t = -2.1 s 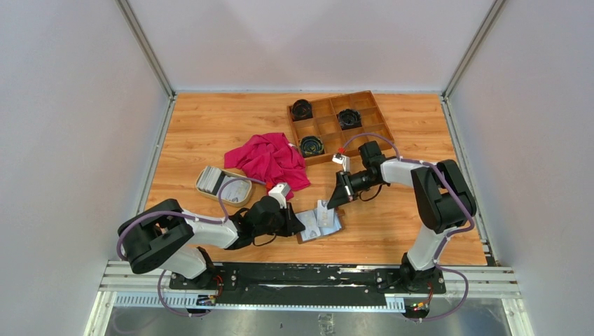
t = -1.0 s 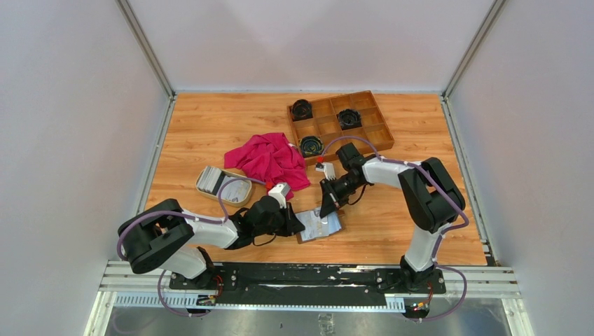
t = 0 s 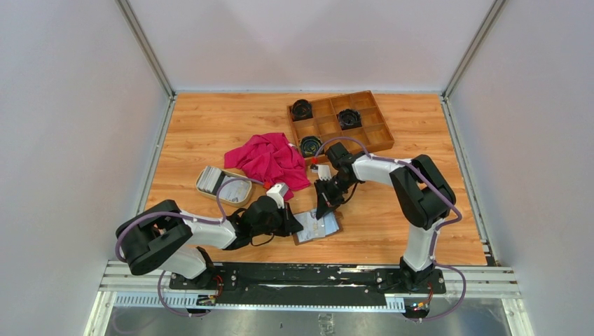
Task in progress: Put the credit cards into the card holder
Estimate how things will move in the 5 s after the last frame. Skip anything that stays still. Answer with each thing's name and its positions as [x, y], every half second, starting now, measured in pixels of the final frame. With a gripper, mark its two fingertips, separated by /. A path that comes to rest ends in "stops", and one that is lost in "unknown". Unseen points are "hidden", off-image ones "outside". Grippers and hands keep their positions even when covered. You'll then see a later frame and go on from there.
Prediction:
robot's left gripper: [302, 226]/[302, 226] [301, 226]/[302, 226] [299, 227]/[299, 227] [297, 228]/[298, 228] [293, 230]/[295, 230] stops
robot's right gripper: [318, 218]/[318, 218] [310, 218]/[312, 218] [306, 218]/[311, 216] [309, 215]/[315, 211] [309, 217]/[313, 213] [305, 222]/[310, 218] [313, 217]/[313, 217] [311, 221]/[311, 221] [306, 231]/[306, 231] [312, 224]/[312, 224] [313, 226]/[313, 226]

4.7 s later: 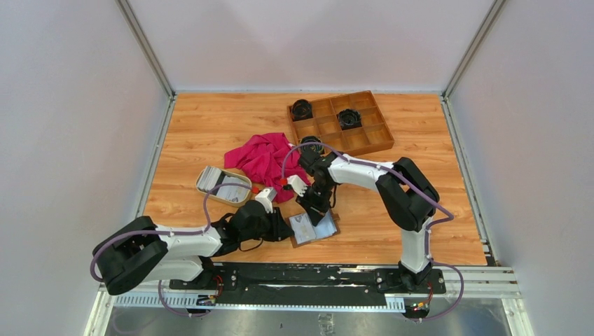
robot's left gripper: [290, 232]/[294, 232] [294, 232]/[297, 232] [291, 232]/[296, 232] [287, 226]/[292, 228] [270, 199]/[282, 204] [239, 167]/[266, 180] [209, 156]/[238, 162] [197, 157]/[227, 161] [196, 165]/[224, 170] [202, 169]/[226, 175] [199, 170]/[222, 176]
robot's right gripper: [314, 225]/[314, 225] [311, 229]/[311, 229] [312, 224]/[312, 224] [321, 205]/[321, 204] [338, 182]/[338, 178] [333, 176]/[336, 159] [337, 193]/[340, 172] [337, 199]/[339, 177] stops

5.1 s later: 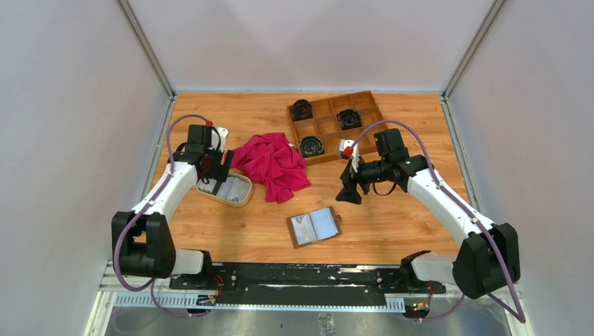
black credit card: [218, 182] [218, 182] [218, 182] [216, 183] [213, 183] [211, 183] [211, 183] [211, 183] [212, 182] [215, 179] [236, 170]
robot's left gripper: [200, 169]/[223, 175] [202, 170]/[222, 176] [199, 174]/[219, 181] [198, 172]/[216, 178] [201, 174]/[215, 178] [205, 176]/[212, 178] [208, 177]/[210, 178] [209, 177]/[210, 178] [211, 178]/[212, 178] [216, 175]/[216, 175] [231, 168]/[231, 168]

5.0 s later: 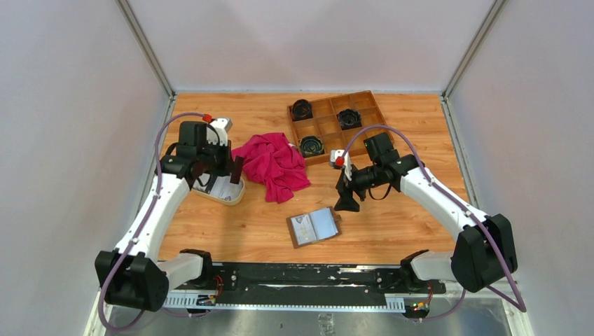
black credit card: [237, 170] [274, 193] [296, 211] [302, 222] [306, 225] [308, 228] [310, 231] [311, 232] [313, 230] [309, 225] [305, 229]
robot's left gripper: [236, 167]/[236, 167] [276, 192]/[276, 192] [294, 212]/[294, 212] [300, 221]/[300, 221] [302, 223]/[302, 223] [306, 227]/[306, 227] [307, 229]/[307, 229] [308, 229]/[308, 229] [311, 227]/[311, 227] [304, 223]/[304, 223] [301, 225]/[301, 225]
robot's right gripper: [334, 209]/[336, 189] [335, 209]/[336, 189] [336, 208]/[337, 188] [336, 209]/[337, 189] [336, 209]/[337, 189] [336, 209]/[337, 190] [336, 209]/[337, 190] [335, 210]/[336, 191] [335, 210]/[335, 192] [332, 213]/[333, 198] [330, 213]/[332, 206]

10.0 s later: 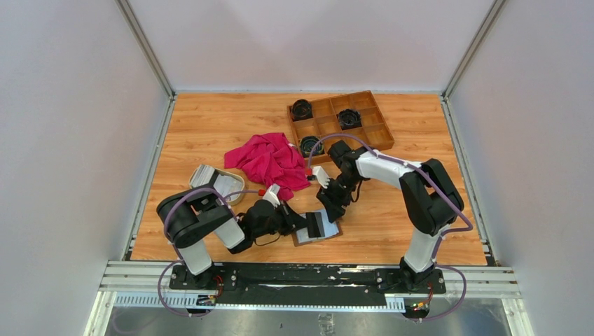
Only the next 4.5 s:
robot's right gripper: [330, 221]/[333, 212] [332, 210]/[335, 197] [319, 234]/[313, 221] [305, 232]/[303, 228] [299, 227]/[298, 225] [304, 235]/[303, 234] [304, 244]/[303, 243] [303, 240]/[302, 239] [307, 237]/[306, 236] [314, 237]/[313, 236]

